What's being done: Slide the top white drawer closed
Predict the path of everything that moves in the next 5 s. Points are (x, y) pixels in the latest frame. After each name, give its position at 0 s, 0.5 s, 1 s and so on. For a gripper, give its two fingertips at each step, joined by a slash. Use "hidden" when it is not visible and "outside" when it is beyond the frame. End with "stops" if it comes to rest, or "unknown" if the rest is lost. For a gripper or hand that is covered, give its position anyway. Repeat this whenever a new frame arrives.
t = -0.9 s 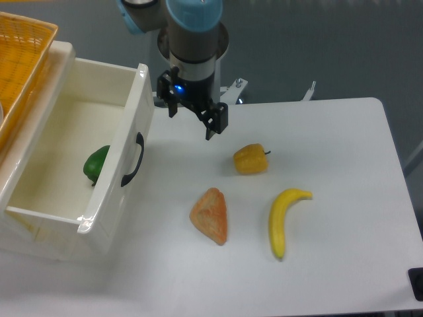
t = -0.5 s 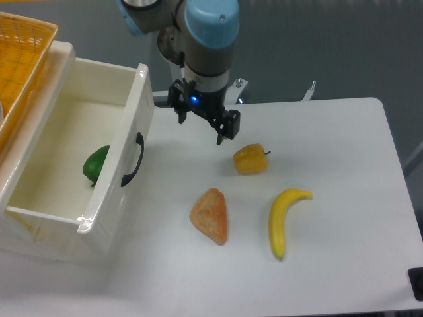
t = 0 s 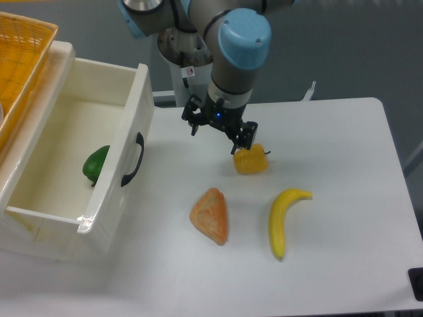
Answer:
white drawer with black handle: (82, 149) (82, 149) (82, 149) (82, 149) (82, 149) (82, 149) (82, 149) (79, 149) (74, 148) (64, 146) (54, 145)
green bell pepper: (98, 164) (98, 164) (98, 164) (98, 164) (98, 164) (98, 164) (98, 164) (96, 164) (91, 163) (82, 162) (72, 161)
gripper: (233, 150)/(196, 133) (235, 159)/(200, 144) (229, 173)/(194, 163) (217, 184)/(182, 174) (202, 190)/(167, 179) (194, 192)/(160, 179) (190, 192)/(156, 179) (185, 192)/(151, 179) (181, 193)/(147, 179) (171, 193)/(137, 178) (159, 192)/(125, 176)

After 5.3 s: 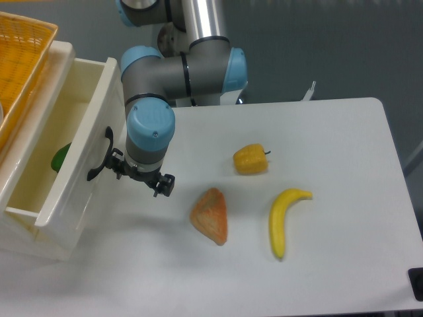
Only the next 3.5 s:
white drawer with black handle: (50, 144) (40, 142) (31, 140) (25, 139) (21, 139) stops
green bell pepper: (67, 160) (57, 159) (48, 157) (42, 157) hidden hidden hidden hidden
gripper: (155, 192)/(121, 176) (145, 191)/(111, 174) (134, 189)/(100, 171) (130, 187)/(96, 170) (125, 186)/(91, 168) (121, 185)/(87, 167) (122, 186)/(89, 168) (158, 196)/(122, 181)

